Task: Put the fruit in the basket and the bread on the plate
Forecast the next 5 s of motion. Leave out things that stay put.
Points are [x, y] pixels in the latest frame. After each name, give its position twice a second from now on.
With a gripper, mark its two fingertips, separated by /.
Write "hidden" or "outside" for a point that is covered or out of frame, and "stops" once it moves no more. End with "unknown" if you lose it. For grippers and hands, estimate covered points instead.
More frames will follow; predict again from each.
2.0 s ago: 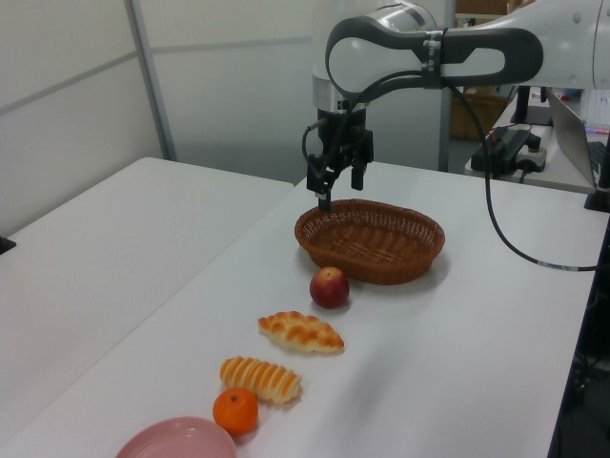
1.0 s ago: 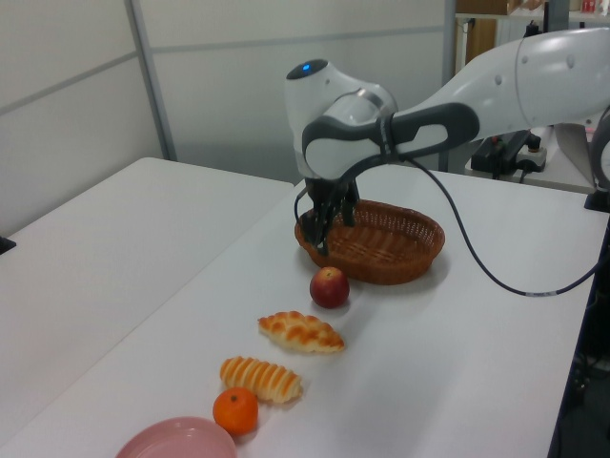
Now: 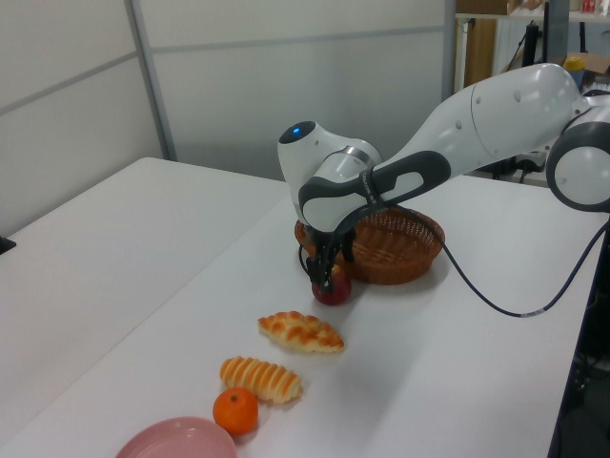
red apple: [332, 285] [331, 284] [323, 275] [306, 256] [341, 211] [337, 215] [325, 235] [327, 235] hidden hidden hidden
gripper: [350, 261]/[331, 290] [345, 266]/[328, 292] [343, 268]/[329, 290] [319, 244]/[301, 266] [358, 196]/[338, 214] [352, 206]/[333, 222] [352, 208]/[327, 228] [328, 231]/[303, 253] [279, 296]/[251, 324] [321, 318]/[297, 350] [335, 320]/[314, 347]

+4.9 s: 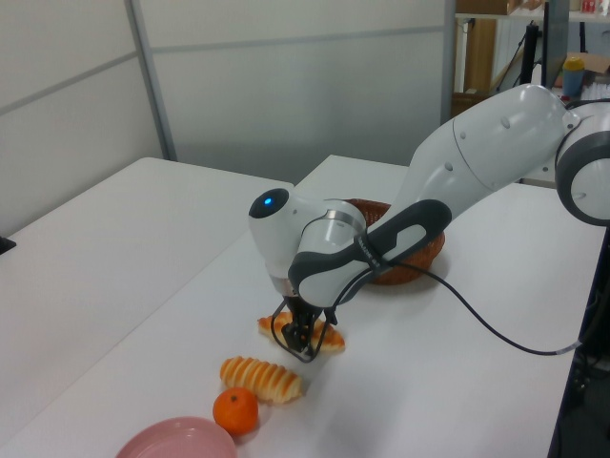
braided pointed bread: [301, 332] [307, 317] [279, 304] [214, 350] [169, 424] [169, 445] stops
orange: [235, 411] [235, 411] [235, 411] [235, 411] [235, 411] [235, 411] [235, 411] [235, 411] [236, 406] [236, 400] [225, 361]
gripper: [333, 324]/[310, 355] [333, 317]/[323, 330] [311, 298]/[305, 304] [242, 348]/[238, 353] [201, 424]/[197, 431] [203, 419]/[190, 442] [233, 377]/[203, 424] [259, 365]/[230, 408] [263, 375]/[235, 418] [256, 387]/[236, 419] [245, 370]/[223, 401]

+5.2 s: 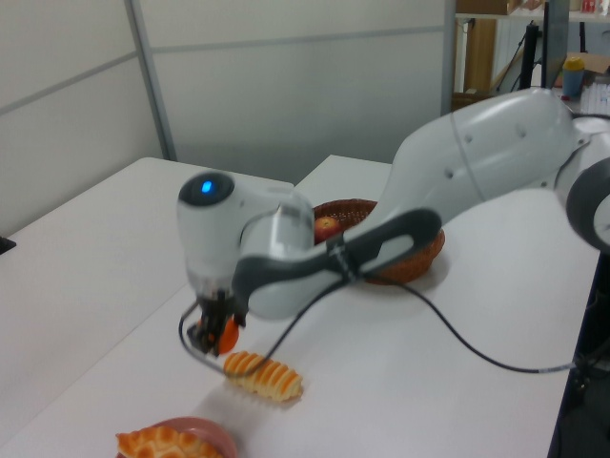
orange: [216, 333] [308, 252] [369, 224] [367, 234] [363, 241] hidden hidden hidden hidden [363, 241] [363, 241]
striped bread roll: [263, 376] [263, 376] [263, 376] [263, 376] [263, 376] [263, 376] [263, 375] [264, 374] [231, 367] [182, 427] [176, 453]
gripper: [239, 328]/[215, 355] [340, 224]/[319, 241] [384, 227]/[365, 242] [388, 219]/[365, 237] [311, 269]/[289, 294] [281, 339]/[261, 373] [284, 354]/[266, 388] [278, 370]/[269, 385] [250, 359]/[246, 365] [192, 423]/[189, 432] [193, 445]/outside

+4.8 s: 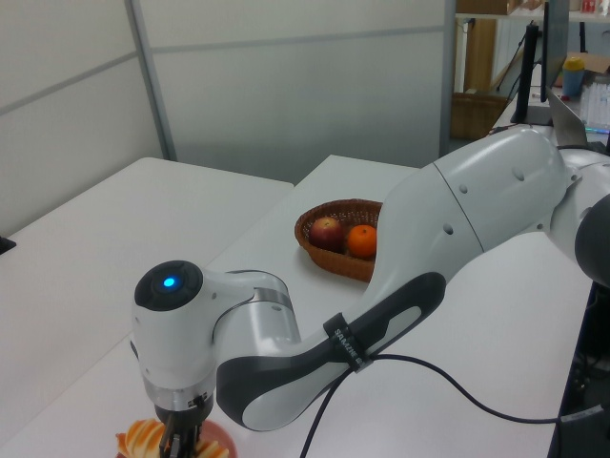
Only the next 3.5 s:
gripper: [190, 448]/[188, 454] [197, 437]/outside [211, 338]/[169, 374] [302, 242]/[267, 269] [359, 225]/[326, 252] [368, 206]/[339, 230] stops

